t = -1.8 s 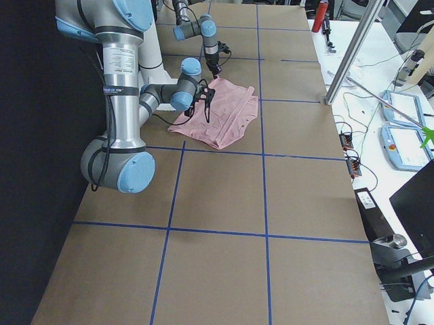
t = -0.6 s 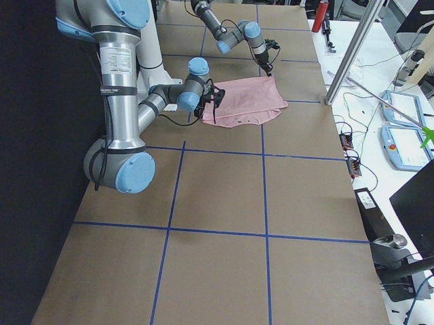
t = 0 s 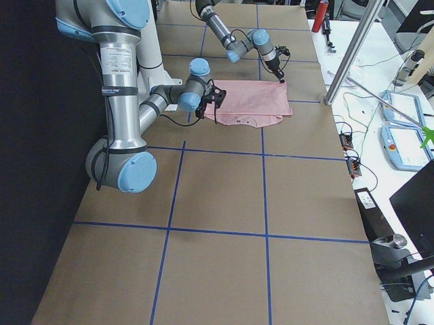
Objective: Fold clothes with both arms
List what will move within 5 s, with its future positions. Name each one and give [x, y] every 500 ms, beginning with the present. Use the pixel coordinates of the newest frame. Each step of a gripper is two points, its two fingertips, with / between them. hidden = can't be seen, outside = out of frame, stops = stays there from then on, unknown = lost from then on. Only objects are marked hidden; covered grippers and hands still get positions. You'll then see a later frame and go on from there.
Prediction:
robot's left gripper: [282, 83]/[282, 83] [283, 82]/[284, 83] [283, 79]/[286, 82] [267, 71]/[273, 77] [234, 71]/[241, 77] [212, 75]/[220, 82] [209, 76]/[216, 83] [206, 77]/[213, 84] [206, 77]/[213, 84] [207, 81]/[210, 83] [207, 80]/[207, 81]

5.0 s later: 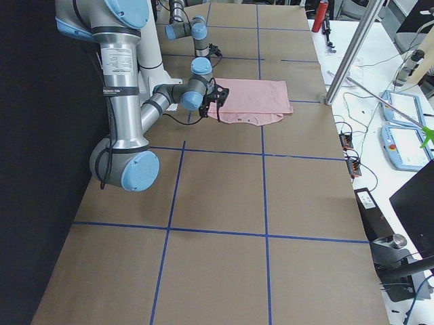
robot's right gripper: [213, 103]/[207, 117] [214, 103]/[207, 117] [214, 102]/[206, 115] [213, 103]/[203, 113] [214, 106]/[204, 115] [213, 107]/[203, 116] [212, 109]/[203, 116] [211, 110]/[205, 115] [210, 111]/[206, 114] [210, 111]/[209, 112] [209, 106]/[208, 107]

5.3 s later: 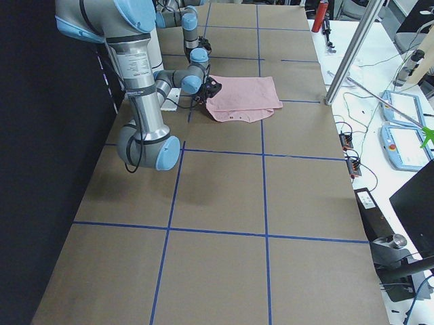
pink shirt: [241, 98] [240, 97] [239, 97] [243, 97] [249, 99] [254, 100] stops
robot's left gripper: [195, 74]/[195, 74] [189, 69]/[189, 69] [209, 64]/[209, 64] [224, 68]/[224, 68] [241, 68]/[241, 68] [263, 67]/[266, 69] [265, 61]/[272, 65] [264, 48]/[269, 52] [264, 26]/[265, 31] [262, 6]/[259, 13] outside/[249, 3]
robot's right gripper: [205, 104]/[204, 104] [198, 100]/[197, 101] [215, 99]/[215, 99] [236, 99]/[236, 99] [253, 100]/[252, 100] [279, 99]/[277, 102] [293, 95]/[286, 106] [304, 103]/[298, 117] [297, 139]/[298, 156] [258, 183]/[263, 203] [234, 201]/[238, 225]

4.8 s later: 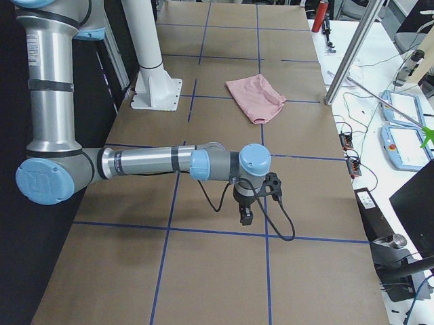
robot's left gripper: outside/[253, 3] outside/[245, 5] outside/[245, 4] outside/[243, 4] outside/[244, 4] outside/[244, 4] outside/[243, 5] stops
robot's right gripper: [238, 198]/[243, 221] [232, 205]/[236, 229] [226, 211]/[227, 236] [230, 205]/[229, 229] [232, 203]/[231, 227] stops

